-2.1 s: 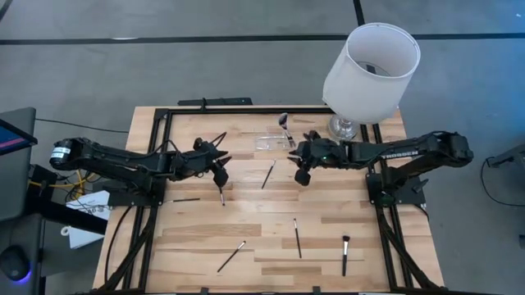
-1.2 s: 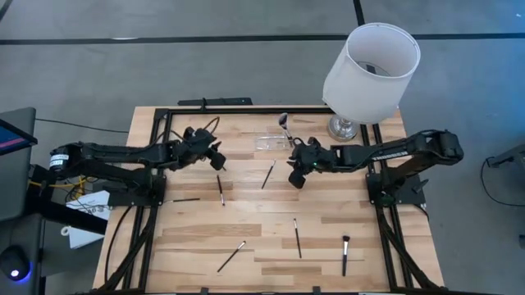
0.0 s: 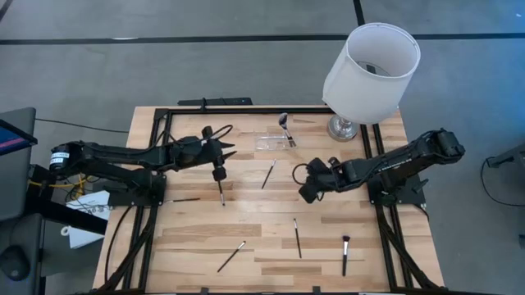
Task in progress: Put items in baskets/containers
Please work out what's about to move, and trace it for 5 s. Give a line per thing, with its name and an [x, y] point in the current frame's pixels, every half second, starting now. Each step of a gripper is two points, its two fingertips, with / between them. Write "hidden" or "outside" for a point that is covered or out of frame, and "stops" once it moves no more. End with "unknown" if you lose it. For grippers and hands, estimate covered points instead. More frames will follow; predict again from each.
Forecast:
wide black makeup brush: [345, 256] [345, 256] [348, 256] [350, 256] [354, 256] [358, 254] [353, 250] [342, 240] [329, 225] [304, 193] [293, 147]
robot's right gripper: [308, 179]/[311, 177] [323, 214]/[325, 213] [343, 244]/[347, 242] [346, 256]/[355, 252] [355, 251]/[360, 248] [353, 247]/[355, 245] [352, 244]/[353, 243] [331, 232]/[332, 231] [331, 224]/[332, 223] [306, 191]/[307, 190] [288, 144]/[289, 143]

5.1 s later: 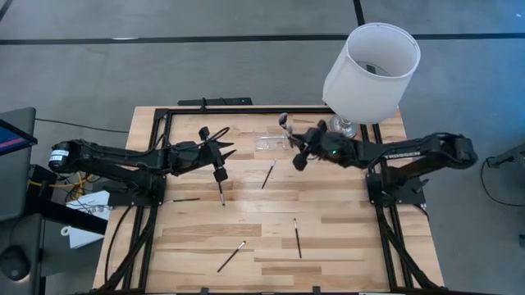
robot's left gripper: [234, 144]/[236, 149] [235, 144]/[237, 149] [235, 146]/[237, 150] [238, 154]/[240, 158] [239, 156]/[240, 160] [239, 155]/[240, 160] [239, 153]/[240, 158] [240, 154]/[241, 159] [240, 166]/[241, 171] [226, 160]/[228, 164] [225, 161]/[227, 166]
robot's right gripper: [289, 137]/[290, 136] [290, 126]/[291, 125] [293, 126]/[294, 125] [294, 129]/[295, 127] [294, 134]/[297, 131] [290, 143]/[293, 140] [294, 163]/[296, 159] [296, 159]/[299, 156] [295, 150]/[297, 147] [286, 142]/[288, 138] [286, 134]/[288, 130]

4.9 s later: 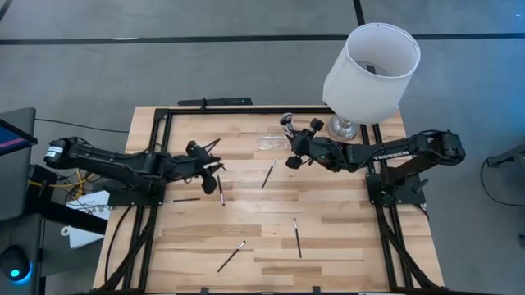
small black makeup brush: [221, 190] [221, 190] [221, 190] [221, 190] [223, 189] [226, 187] [230, 186] stops
robot's left gripper: [221, 159]/[223, 164] [219, 171]/[217, 175] [221, 183]/[217, 188] [221, 187]/[217, 190] [223, 192]/[219, 195] [223, 191]/[223, 191] [238, 178]/[237, 178] [236, 176]/[236, 177] [238, 184]/[235, 191] stops
robot's right gripper: [286, 134]/[288, 130] [285, 138]/[287, 134] [283, 144]/[285, 140] [282, 149]/[284, 145] stops

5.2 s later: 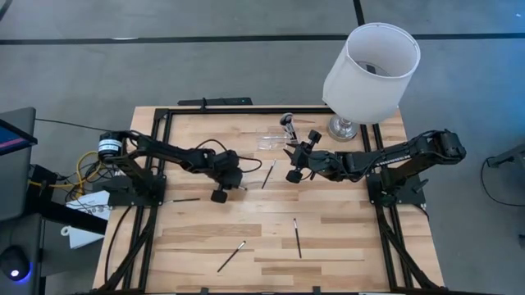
small black makeup brush: [232, 184] [244, 173] [252, 147] [240, 146] [249, 166] [253, 171] [256, 175] stops
robot's left gripper: [237, 187]/[237, 187] [252, 172]/[252, 173] [253, 149]/[253, 149] [241, 144]/[241, 145] [250, 164]/[250, 165] [256, 169]/[256, 170] [256, 175]/[256, 176] [256, 175]/[256, 176] [257, 176]/[257, 177] [258, 175]/[257, 176] [260, 171]/[260, 172]
robot's right gripper: [284, 149]/[286, 145] [284, 149]/[286, 145] [285, 149]/[287, 145] [270, 158]/[271, 153] [262, 166]/[264, 159] [262, 179]/[262, 165] [262, 181]/[261, 170] [256, 177]/[256, 166] [257, 178]/[257, 168] [254, 178]/[253, 168] [254, 173]/[254, 172]

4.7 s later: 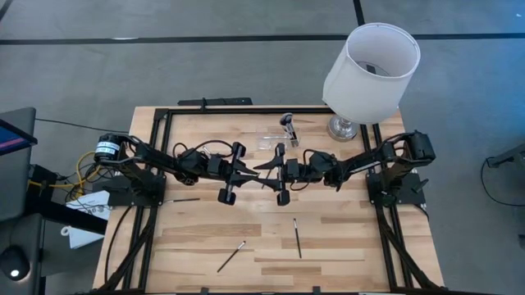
small black makeup brush: [257, 176] [259, 173] [260, 152] [260, 137] [261, 126] [261, 121] [261, 125] [264, 125] [271, 125] [276, 128] [276, 131]
robot's left gripper: [258, 175]/[257, 176] [260, 172]/[259, 174] [242, 160]/[240, 170] [234, 154]/[234, 162] [235, 155]/[234, 162] [224, 154]/[223, 161] stops
robot's right gripper: [254, 178]/[253, 168] [253, 172]/[253, 170] [255, 156]/[255, 155] [261, 129]/[262, 129] [260, 119]/[260, 119] [259, 122]/[259, 121] [258, 127]/[258, 127] [259, 127]/[259, 126] [269, 125]/[270, 124] [273, 128]/[274, 127] [275, 127]/[277, 125]

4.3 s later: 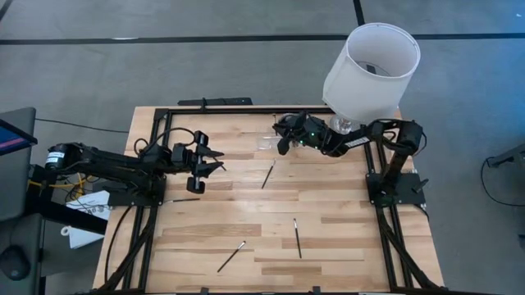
robot's left gripper: [224, 154]/[223, 162] [224, 154]/[223, 162] [224, 155]/[224, 162] [225, 152]/[225, 160] [226, 150]/[226, 157] [228, 158]/[227, 165] [228, 162]/[226, 168] stops
robot's right gripper: [273, 127]/[273, 126] [275, 128]/[275, 127] [275, 127]/[277, 125] [275, 131]/[277, 128] [286, 179]/[288, 176] [292, 214]/[294, 212] [293, 230]/[298, 225] [297, 231]/[300, 228] [297, 232]/[299, 230] [300, 233]/[300, 233] [292, 223]/[292, 223]

